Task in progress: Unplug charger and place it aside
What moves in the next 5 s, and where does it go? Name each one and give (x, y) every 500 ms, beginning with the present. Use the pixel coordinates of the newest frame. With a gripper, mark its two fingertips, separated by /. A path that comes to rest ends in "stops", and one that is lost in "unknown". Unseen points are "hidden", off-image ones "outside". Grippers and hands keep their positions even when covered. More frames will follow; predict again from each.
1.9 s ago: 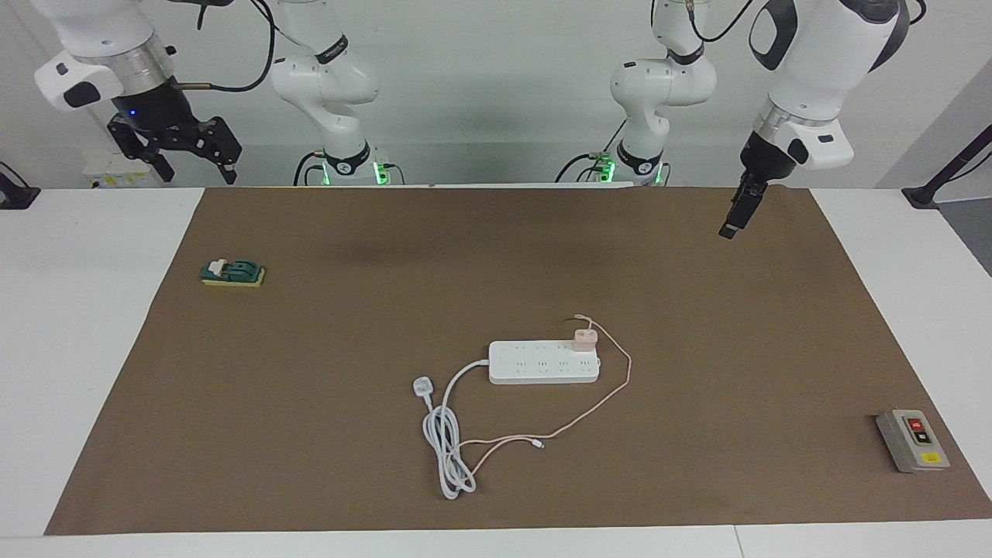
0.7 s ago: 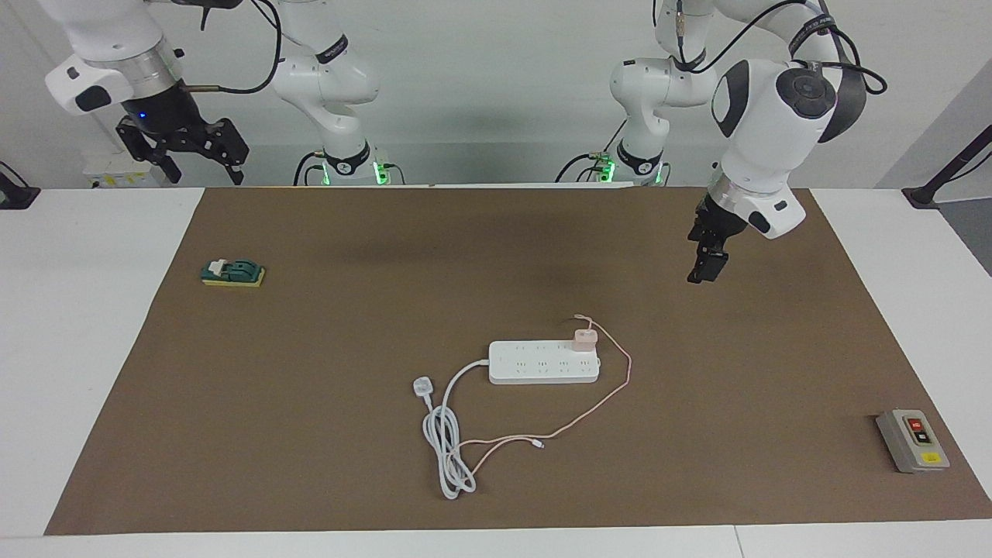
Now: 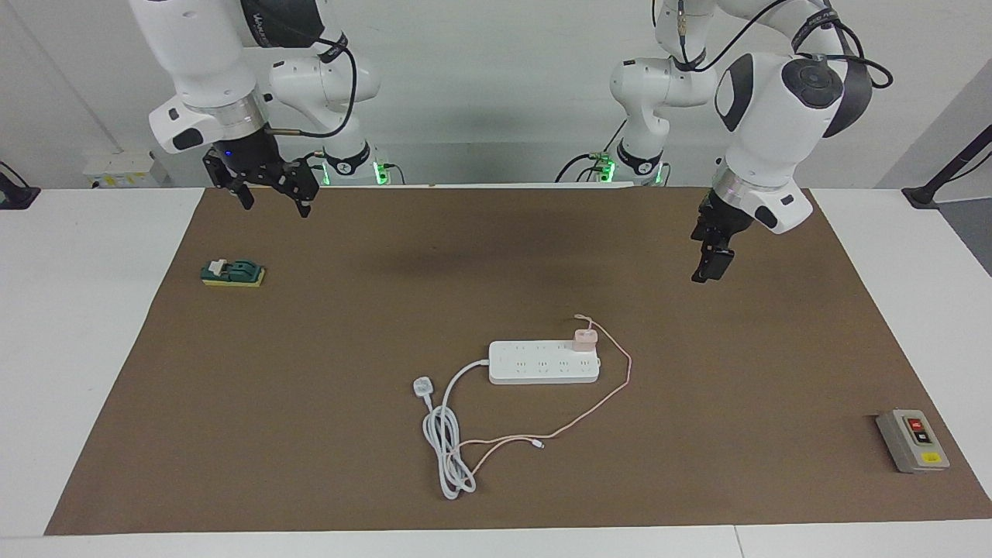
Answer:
robot's left gripper: (701, 279)/(698, 240) (683, 301)/(676, 261) (647, 324)/(640, 283) (629, 336)/(621, 296) (605, 353)/(599, 313) (602, 357)/(597, 317) (595, 358)/(591, 318) stops
robot's right gripper: (254, 206)/(306, 214) (318, 229)/(362, 242) (394, 260)/(429, 281) (446, 281)/(472, 309) (473, 308)/(490, 341) (484, 330)/(493, 367) (487, 340)/(490, 379) (500, 339)/(504, 378) stops

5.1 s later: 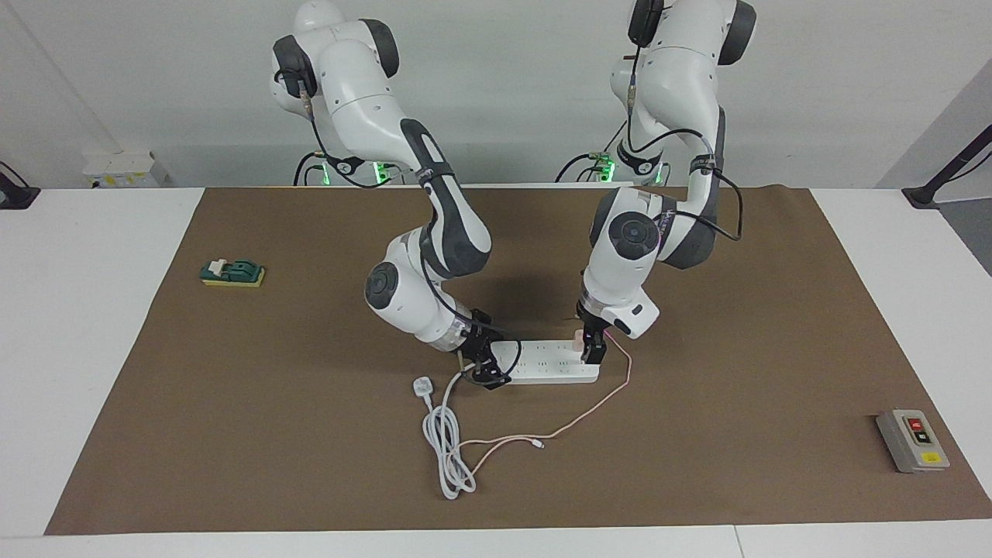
pink charger with cable: (584, 338) (584, 338) (584, 338) (584, 338) (584, 338) (584, 338) (585, 337) (590, 317) (594, 311) (617, 308) (647, 308)
robot's left gripper: (588, 358)/(584, 319) (588, 358)/(584, 319) (587, 358)/(583, 320) (585, 351)/(583, 331) (585, 350)/(583, 337) (584, 350)/(583, 336) (585, 348)/(584, 335) (592, 327)/(591, 313) (594, 322)/(596, 309) (609, 314)/(616, 303) (638, 311)/(650, 303)

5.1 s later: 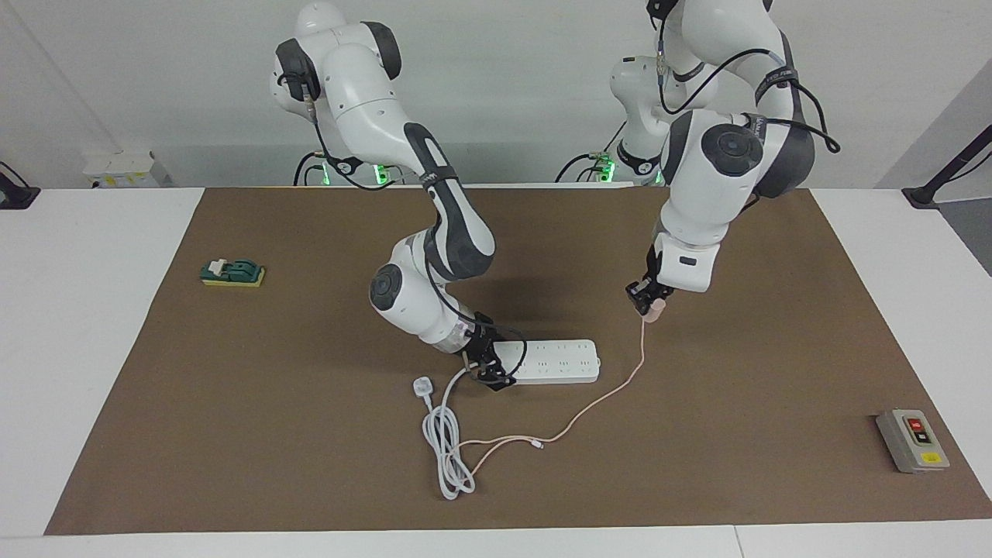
pink charger with cable: (653, 308) (714, 300) (769, 287) (766, 273) (738, 271) (714, 277) stops
robot's left gripper: (646, 310)/(659, 303) (705, 297)/(722, 296) (767, 283)/(784, 284) (759, 266)/(775, 269) (728, 266)/(742, 270) (701, 277)/(714, 280) (697, 277)/(710, 280) (706, 274)/(736, 279) (729, 273)/(770, 278) (759, 263)/(804, 268) (776, 245)/(822, 244)
robot's right gripper: (503, 345)/(512, 381) (505, 340)/(515, 376) (486, 333)/(496, 371) (456, 316)/(468, 353) (396, 300)/(415, 332) (309, 296)/(344, 312) (242, 282)/(292, 283) (184, 227)/(240, 222) (173, 177)/(230, 174) (159, 158)/(218, 158) (158, 159)/(218, 159)

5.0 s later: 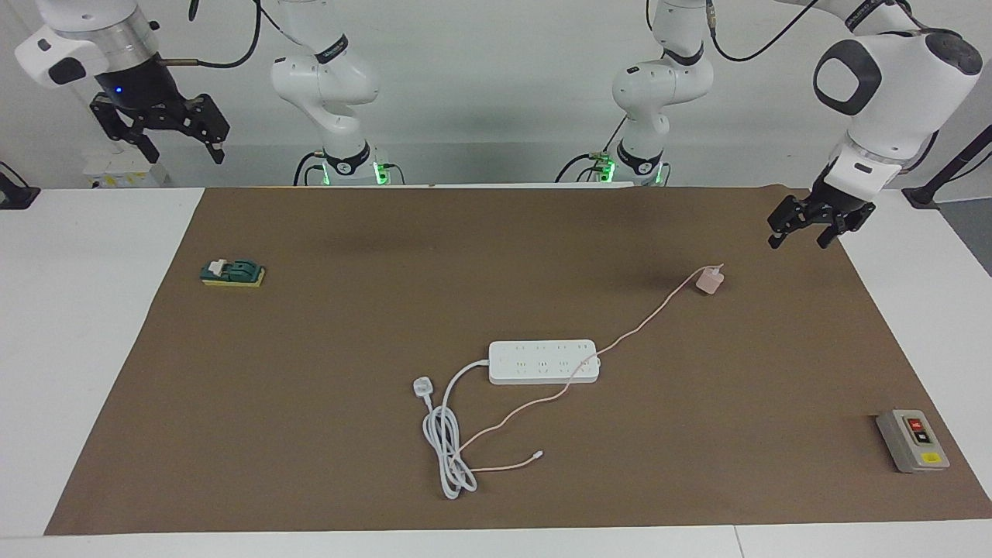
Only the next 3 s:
robot's left gripper: (776, 243)/(821, 242) (757, 211)/(800, 207) (756, 190)/(802, 186) (738, 199)/(786, 197) stops

